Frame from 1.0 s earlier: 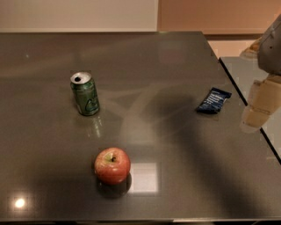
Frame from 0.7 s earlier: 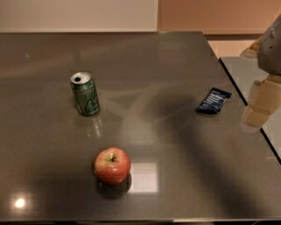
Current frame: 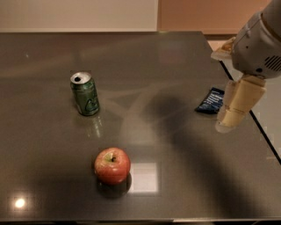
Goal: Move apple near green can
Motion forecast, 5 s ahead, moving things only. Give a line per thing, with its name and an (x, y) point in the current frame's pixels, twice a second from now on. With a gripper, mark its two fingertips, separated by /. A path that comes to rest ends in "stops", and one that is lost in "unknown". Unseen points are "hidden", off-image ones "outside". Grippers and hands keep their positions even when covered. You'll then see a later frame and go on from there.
red apple: (112, 166) (112, 166) (112, 166) (112, 166) (112, 166) (112, 166) (112, 166) (112, 166) (112, 166) (114, 162) (122, 149)
robot gripper: (212, 56)/(222, 130) (179, 58)/(192, 133) (152, 65)/(169, 144) (134, 79)/(153, 160) (118, 95)/(138, 178) (111, 107)/(132, 190) (104, 120)/(126, 202) (102, 127)/(122, 203) (101, 138)/(117, 196) (105, 142)/(116, 184) (114, 132)/(122, 167)

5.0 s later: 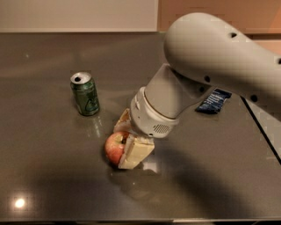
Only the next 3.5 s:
red apple: (122, 149) (127, 127) (124, 111) (117, 104) (112, 104) (112, 105) stops
robot gripper: (114, 132)/(122, 167) (120, 113)/(125, 143) (118, 99)/(121, 126) (111, 94)/(113, 120) (107, 93)/(108, 118) (107, 95)/(108, 120) stops

